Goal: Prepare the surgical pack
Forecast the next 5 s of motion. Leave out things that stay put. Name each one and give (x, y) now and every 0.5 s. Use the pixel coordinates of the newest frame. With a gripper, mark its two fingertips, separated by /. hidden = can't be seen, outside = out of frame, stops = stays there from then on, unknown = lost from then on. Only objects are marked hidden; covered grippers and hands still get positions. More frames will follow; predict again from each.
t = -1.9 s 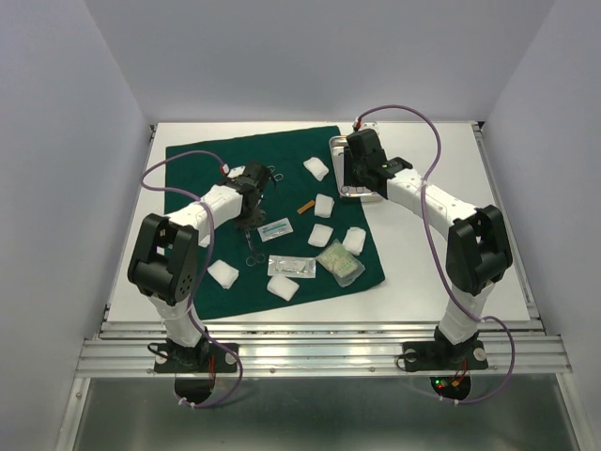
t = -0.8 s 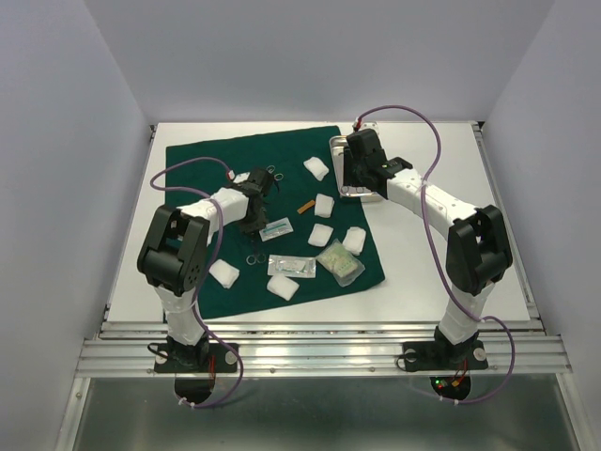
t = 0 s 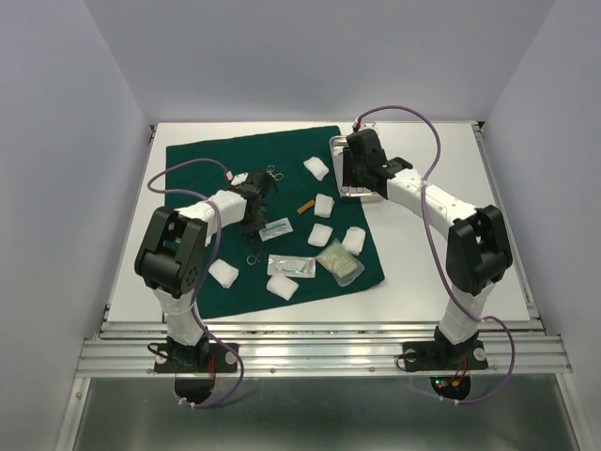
small steel scissors: (254, 248) (250, 248) (250, 248) (250, 248) (246, 241) (255, 217) (275, 192) stops
left gripper: (246, 237)/(255, 235) (241, 238)/(249, 237) (241, 239)/(247, 238) (241, 239)/(247, 238) (239, 228)/(244, 227) (249, 206)/(255, 205) (269, 182)/(275, 181) (265, 183)/(281, 180) (244, 190)/(261, 186) (222, 198)/(241, 192) (220, 202)/(239, 196)
right gripper: (346, 185)/(361, 186) (346, 186)/(361, 187) (346, 186)/(361, 187) (347, 187)/(362, 188) (347, 189)/(362, 190) (348, 191)/(364, 192) (348, 191)/(364, 192) (327, 182)/(344, 184) (300, 187)/(316, 187) (273, 192)/(287, 191) (274, 195)/(285, 193)

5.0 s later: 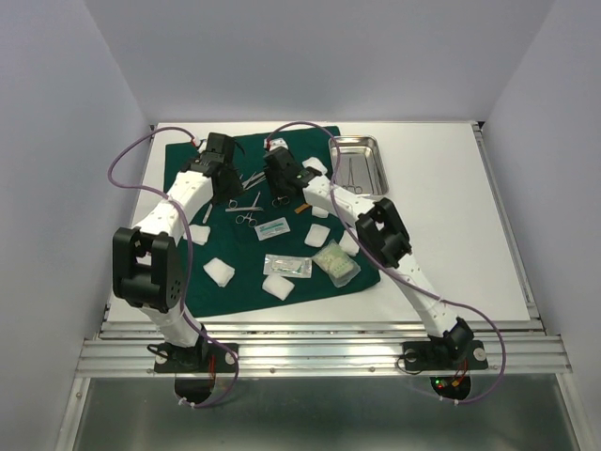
small steel scissors: (279, 193) (281, 194) (283, 195) (286, 194) (301, 174) (345, 166) (367, 172) (369, 179) stops
left gripper: (220, 202)/(239, 196) (220, 202)/(239, 196) (220, 202)/(239, 196) (220, 202)/(239, 196) (220, 203)/(239, 197) (220, 204)/(239, 197) (220, 204)/(239, 197) (221, 202)/(239, 196) (224, 197)/(242, 191) (227, 188)/(242, 185) (230, 186)/(240, 184)
right gripper: (274, 195)/(285, 194) (279, 199)/(285, 197) (281, 199)/(287, 197) (284, 198)/(289, 196) (298, 178)/(304, 177) (342, 170)/(348, 170) (362, 172)/(371, 172) (354, 174)/(369, 174) (329, 167)/(346, 168) stops

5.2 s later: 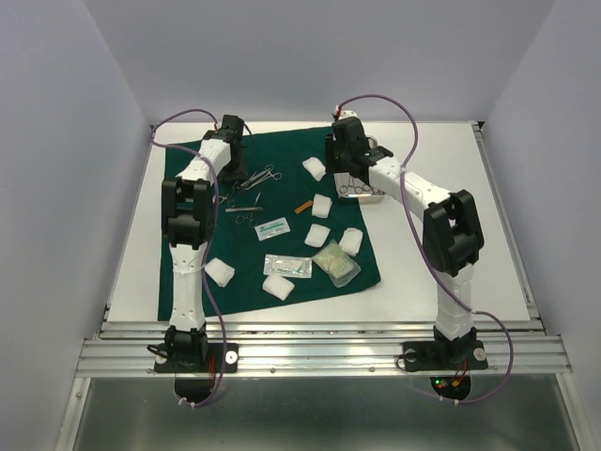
steel ring-handled forceps: (229, 194) (229, 193) (232, 192) (245, 186) (274, 185) (291, 195) (291, 195) (291, 195) (290, 195) (292, 190) (298, 184)
left gripper: (231, 186)/(239, 184) (233, 184)/(239, 183) (231, 182)/(236, 181) (240, 176)/(246, 175) (268, 174)/(274, 173) (265, 180)/(275, 177) (212, 173)/(234, 164) (213, 190)/(234, 182) stops
right gripper: (328, 172)/(345, 173) (329, 174)/(346, 175) (330, 175)/(347, 176) (331, 176)/(348, 177) (332, 178)/(349, 179) (321, 181)/(337, 182) (289, 185)/(305, 186) (285, 196)/(301, 195) (288, 198)/(294, 198) (289, 193)/(295, 192) (299, 185)/(305, 184)

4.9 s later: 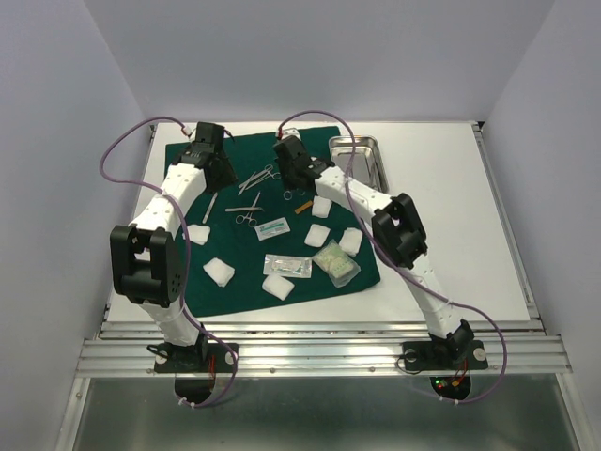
steel ring-handled forceps: (293, 186) (310, 177) (323, 170) (323, 170) (323, 170) (323, 170) (323, 170) (323, 170) (326, 161) (338, 153) (369, 158)
right gripper: (290, 189)/(296, 188) (325, 174)/(332, 174) (345, 162)/(354, 162) (325, 156)/(340, 157) (323, 162)/(337, 163) (321, 168)/(334, 168) (320, 173)/(331, 172) (322, 174)/(329, 173) (323, 163)/(328, 163) (335, 150)/(341, 150) (366, 153)/(371, 153)

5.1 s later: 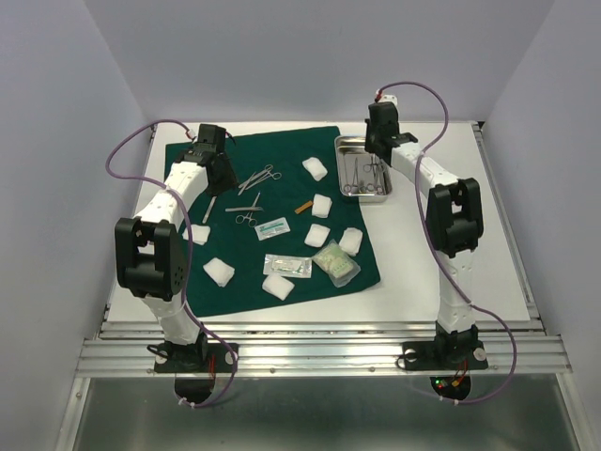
steel ring-handled forceps: (374, 159) (371, 174) hidden (371, 174) stops
small orange strip: (303, 207) (303, 207) (303, 207) (303, 207) (299, 209) (294, 207) (298, 205) hidden (345, 163) hidden hidden
right gripper: (370, 154)/(376, 154) (363, 162)/(379, 163) (304, 186)/(321, 187) (303, 200)/(318, 201) (297, 208)/(308, 208) (292, 207)/(299, 206) (298, 202)/(304, 201) (357, 161)/(364, 161) (347, 155)/(358, 157) (337, 159)/(349, 161) (329, 165)/(342, 166)

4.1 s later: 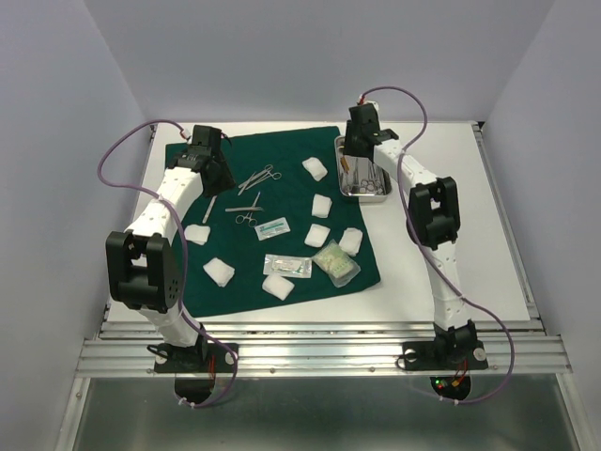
steel scalpel handle: (209, 207) (211, 207) (212, 207) (214, 208) (215, 208) (217, 208) (219, 208) (222, 205) (234, 187) (283, 188) (300, 196)
left gripper: (209, 195)/(231, 188) (210, 196)/(230, 189) (211, 196)/(228, 191) (212, 197)/(226, 192) (213, 197)/(225, 193) (214, 198)/(223, 195) (214, 198)/(222, 196) (217, 195)/(223, 193) (228, 176)/(234, 174) (276, 177)/(282, 175) (273, 180)/(286, 174)
right gripper: (344, 155)/(356, 157) (336, 160)/(348, 162) (327, 165)/(341, 166) (319, 170)/(334, 171) (311, 175)/(326, 176) (303, 181)/(319, 180) (295, 186)/(311, 185) (289, 189)/(305, 189) (290, 188)/(307, 188) (303, 189)/(320, 191) (306, 192)/(321, 194)

